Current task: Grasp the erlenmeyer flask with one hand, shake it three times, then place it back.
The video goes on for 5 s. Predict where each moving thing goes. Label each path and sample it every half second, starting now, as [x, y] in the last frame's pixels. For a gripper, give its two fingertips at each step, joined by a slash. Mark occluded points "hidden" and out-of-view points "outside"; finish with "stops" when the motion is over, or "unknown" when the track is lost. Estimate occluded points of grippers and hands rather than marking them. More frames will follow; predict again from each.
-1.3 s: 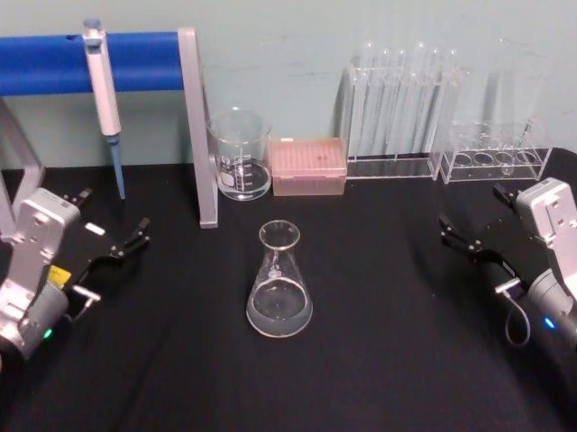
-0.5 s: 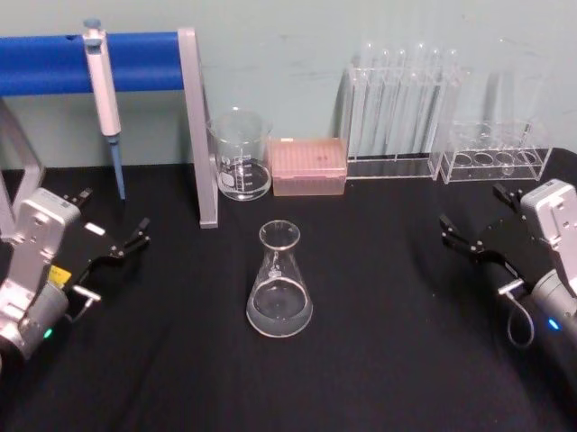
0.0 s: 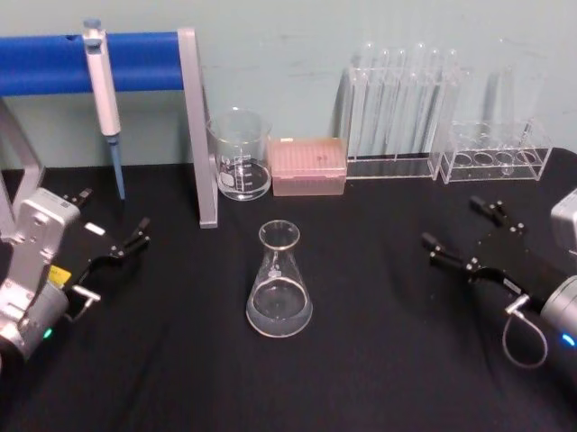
robot's right gripper: [428, 240]/[473, 205] [379, 272]/[414, 226] [337, 281]/[365, 232] [306, 278]/[331, 229] [289, 274]/[312, 225] [274, 272]/[297, 224] [262, 271]/[283, 223] stops

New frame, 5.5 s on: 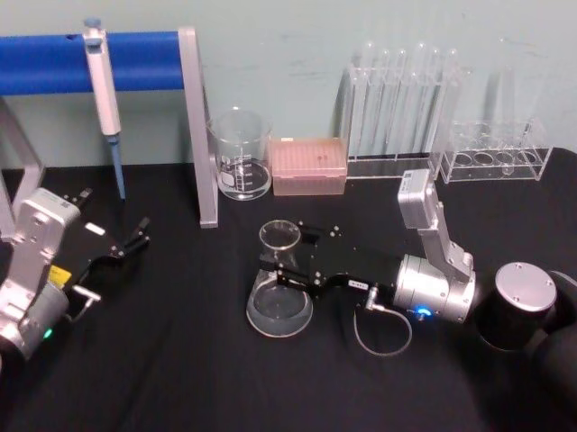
glass erlenmeyer flask: [279, 284] [279, 284] [289, 246] [305, 211] [334, 195] [315, 205] [297, 216] [306, 216] [392, 188] [377, 197] [337, 212]
robot's right gripper: [265, 259]/[278, 231] [267, 256]/[277, 235] [272, 229]/[285, 209] [302, 169]/[322, 153] [332, 156]/[354, 143] [263, 196]/[280, 175] [225, 227]/[239, 201] [300, 172]/[321, 156] [413, 146]/[437, 136] [376, 154]/[399, 141] [283, 197]/[301, 177]

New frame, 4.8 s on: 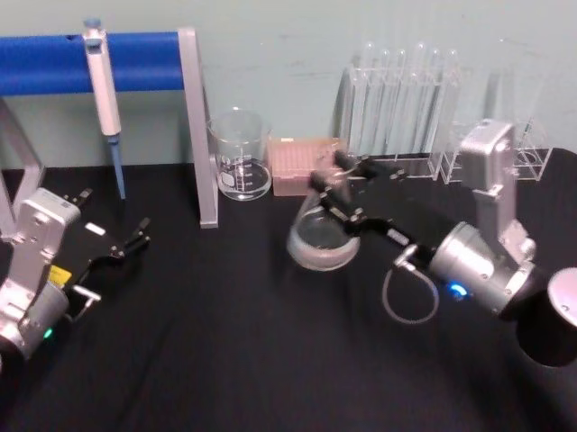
glass erlenmeyer flask: [325, 215] [354, 208] [382, 202] [397, 198] [360, 209] [328, 227] [303, 245] [303, 254] [305, 267] [307, 274] [308, 276]
robot's right gripper: [317, 178]/[337, 161] [265, 208]/[282, 186] [330, 176]/[349, 159] [412, 159]/[435, 147] [366, 169]/[387, 155] [300, 199]/[317, 180] [292, 209]/[307, 189] [292, 221]/[306, 201] [293, 236]/[306, 216] [295, 243]/[307, 223] [296, 247]/[308, 227]

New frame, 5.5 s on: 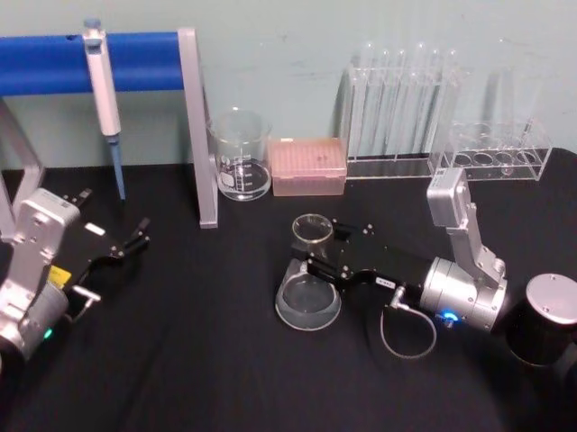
robot's right gripper: [299, 248]/[311, 229] [299, 248]/[311, 229] [296, 253]/[312, 228] [292, 261]/[319, 219] [292, 261]/[320, 219] [311, 281]/[337, 237] [361, 254]/[392, 214] [416, 163]/[467, 136] [424, 190]/[476, 173] [410, 218]/[458, 201] [409, 218]/[458, 202]

